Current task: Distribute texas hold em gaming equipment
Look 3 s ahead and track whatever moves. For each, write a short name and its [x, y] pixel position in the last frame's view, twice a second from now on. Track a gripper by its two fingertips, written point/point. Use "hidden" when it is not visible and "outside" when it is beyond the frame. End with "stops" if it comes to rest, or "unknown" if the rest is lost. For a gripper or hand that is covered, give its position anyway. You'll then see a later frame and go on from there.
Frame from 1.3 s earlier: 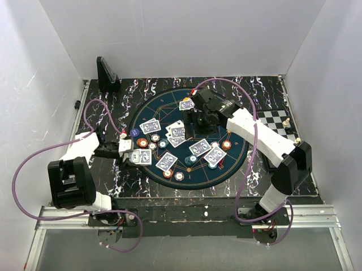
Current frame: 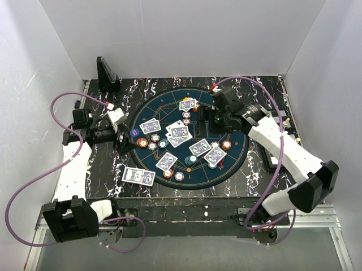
robot's left gripper: [130, 131]/[139, 145] [119, 125]/[134, 130] [111, 131]/[127, 130] [113, 130]/[129, 129] [115, 132]/[131, 132] [110, 130]/[127, 130] [113, 130]/[130, 130]
robot's right gripper: [197, 133]/[216, 132] [238, 131]/[257, 137] [263, 135]/[279, 147] [262, 133]/[279, 143] [260, 131]/[278, 138] [252, 138]/[270, 142] [249, 130]/[268, 132]

